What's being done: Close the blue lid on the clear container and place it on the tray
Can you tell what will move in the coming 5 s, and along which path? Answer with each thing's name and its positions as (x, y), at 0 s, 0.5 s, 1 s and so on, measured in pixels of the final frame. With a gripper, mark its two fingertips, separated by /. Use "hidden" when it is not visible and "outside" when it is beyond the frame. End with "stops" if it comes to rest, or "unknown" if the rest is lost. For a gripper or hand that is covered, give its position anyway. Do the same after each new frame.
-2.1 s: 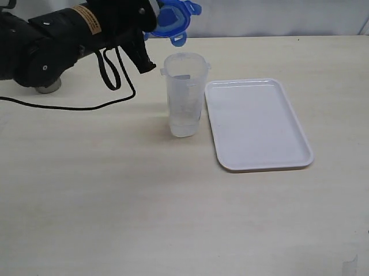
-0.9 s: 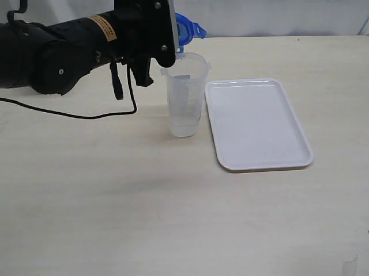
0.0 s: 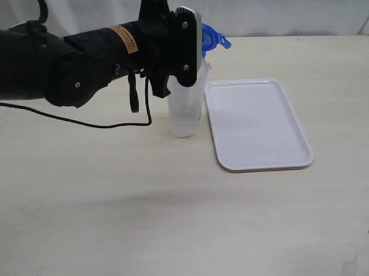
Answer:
blue plastic lid: (195, 39) (193, 47) (190, 54) (187, 58) stops
robot's left gripper: (197, 28)/(197, 30) (195, 34)/(195, 35) (187, 57)/(187, 59) (187, 77)/(186, 79) (186, 79)/(186, 81) (186, 79)/(186, 81) (186, 76)/(186, 77) (186, 77)/(186, 79) stops

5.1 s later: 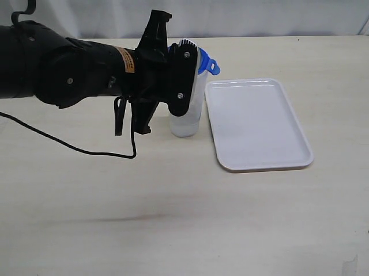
robot's left gripper: (185, 80)/(184, 81) (185, 78)/(185, 79) (184, 79)/(184, 80) (184, 73)/(184, 74) (190, 85)/(190, 86) (188, 87)/(188, 89) (186, 87)/(186, 88) (187, 85)/(187, 87) (188, 80)/(185, 94) (191, 67)/(182, 107) (157, 33)/(158, 77)

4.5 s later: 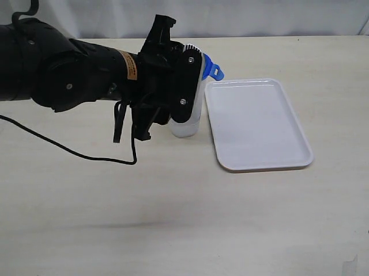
robot's left gripper: (191, 67)/(182, 107) (157, 33)/(158, 77) (108, 13)/(108, 13) (109, 10)/(109, 10) (136, 30)/(136, 30) (147, 50)/(147, 50) (155, 53)/(155, 53) (156, 52)/(156, 52) (160, 49)/(160, 49) (165, 62)/(165, 62) (163, 63)/(163, 63)
robot's right gripper: outside outside outside outside outside outside (243, 54)/(245, 53) (220, 92)/(220, 90) (217, 102)/(217, 101) stops

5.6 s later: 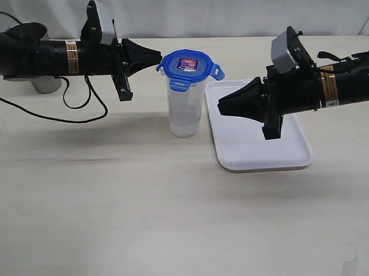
robot's right gripper: (218, 111)/(218, 109) (213, 96)/(214, 95) (217, 86)/(218, 84) (211, 94)/(211, 92) (213, 90)/(214, 88) (214, 86)/(215, 84) (224, 76)/(225, 75) (218, 28)/(219, 28) (214, 50)/(215, 49) (227, 56)/(228, 56) (221, 69)/(223, 68)

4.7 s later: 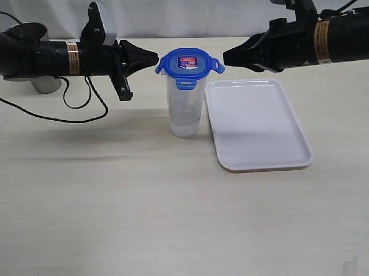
robot's left gripper: (159, 60)/(159, 60) (159, 60)/(159, 60) (159, 58)/(159, 58) (160, 54)/(160, 54) (162, 59)/(162, 59) (161, 60)/(161, 60) (139, 39)/(139, 39) (97, 20)/(97, 20) (121, 33)/(121, 33) (151, 51)/(151, 51) (158, 60)/(158, 60)
robot's right gripper: (223, 59)/(224, 58) (220, 69)/(221, 69) (220, 70)/(221, 70) (220, 69)/(221, 69) (221, 67)/(222, 67) stops

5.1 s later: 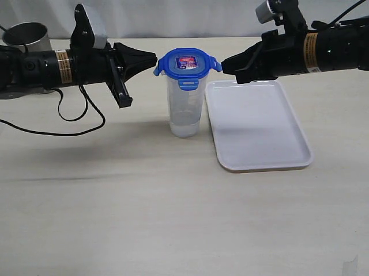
robot's left gripper: (158, 60)/(158, 60) (159, 66)/(159, 66) (160, 70)/(160, 70) (150, 63)/(150, 63) (157, 63)/(157, 63) (160, 66)/(160, 66) (155, 70)/(155, 70) stops
robot's right gripper: (222, 67)/(223, 67) (222, 67)/(223, 67) (222, 67)/(223, 67) (214, 76)/(215, 75) (206, 79)/(207, 78) (206, 80)/(207, 78) (211, 68)/(212, 67) outside outside (176, 56)/(178, 55) (173, 69)/(175, 68)

